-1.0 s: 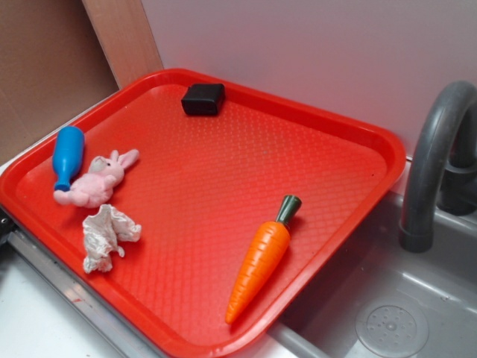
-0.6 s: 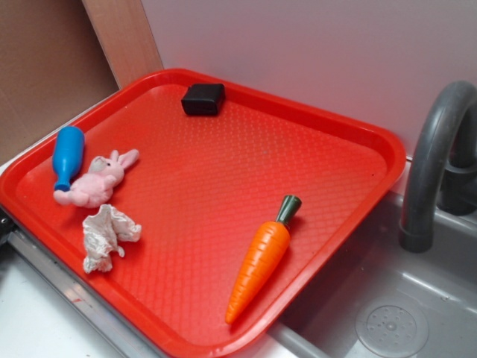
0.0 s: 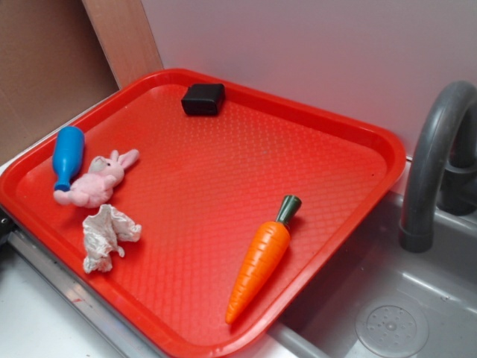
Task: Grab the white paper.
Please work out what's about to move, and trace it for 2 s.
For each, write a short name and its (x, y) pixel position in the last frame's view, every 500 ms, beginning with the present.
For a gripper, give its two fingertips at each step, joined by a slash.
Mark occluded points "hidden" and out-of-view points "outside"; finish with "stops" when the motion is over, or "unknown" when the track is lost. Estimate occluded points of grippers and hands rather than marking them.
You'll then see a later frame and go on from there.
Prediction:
pink plush bunny: (97, 181) (97, 181) (97, 181) (96, 191) (94, 192)
robot's right gripper: outside (41, 104)/(65, 105) (82, 156)/(103, 157) (96, 197)/(114, 203) (94, 202)/(106, 209)

